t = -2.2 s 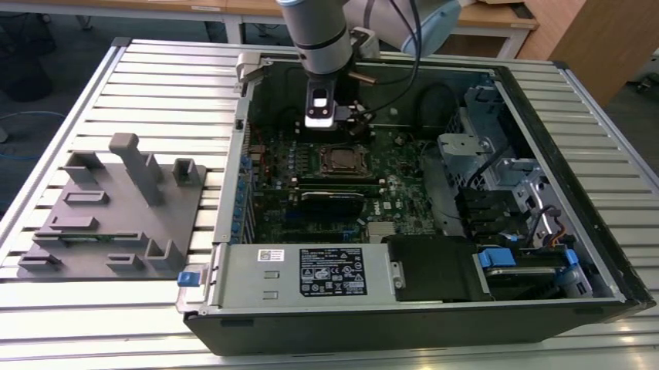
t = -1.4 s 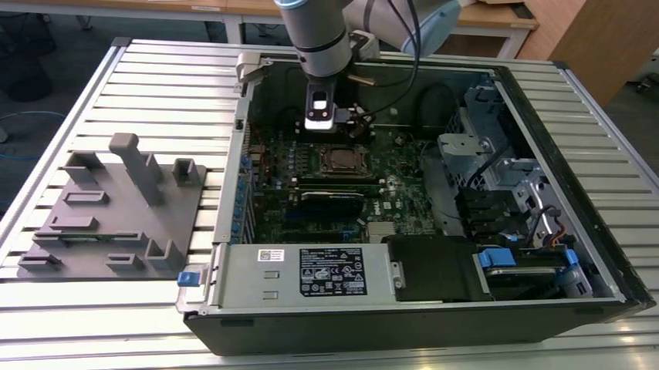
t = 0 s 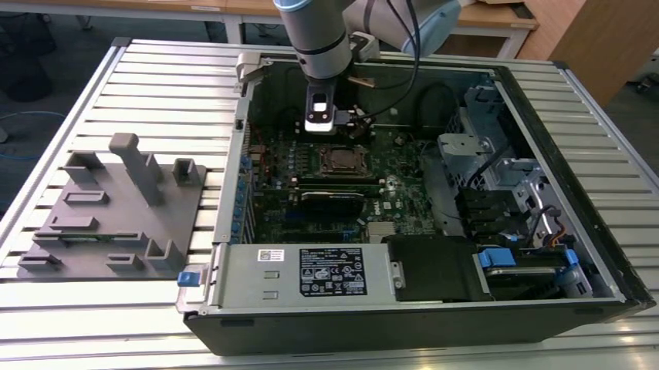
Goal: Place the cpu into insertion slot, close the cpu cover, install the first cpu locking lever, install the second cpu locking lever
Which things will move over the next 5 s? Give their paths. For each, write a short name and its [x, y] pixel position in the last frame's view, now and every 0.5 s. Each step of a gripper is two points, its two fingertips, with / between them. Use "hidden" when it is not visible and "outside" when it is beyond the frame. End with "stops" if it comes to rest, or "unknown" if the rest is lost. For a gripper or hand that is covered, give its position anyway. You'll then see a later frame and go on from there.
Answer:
gripper: [353, 148]/[353, 148] [353, 148]/[353, 148] [353, 148]/[353, 148] [353, 147]/[353, 147] [353, 146]/[353, 146] [354, 143]/[354, 143] [354, 140]/[354, 140] stops

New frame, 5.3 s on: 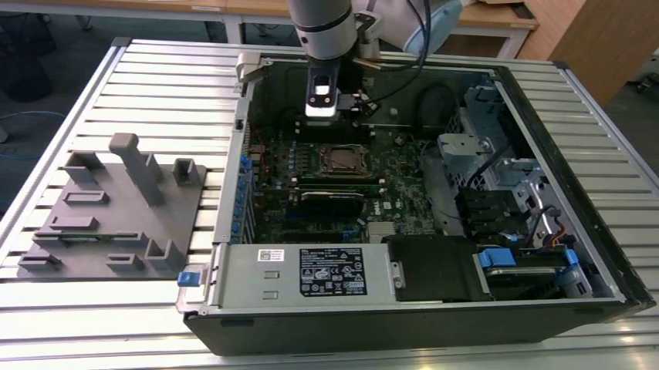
gripper: [356, 137]/[356, 137] [352, 138]/[352, 138] [346, 140]/[346, 140] stops

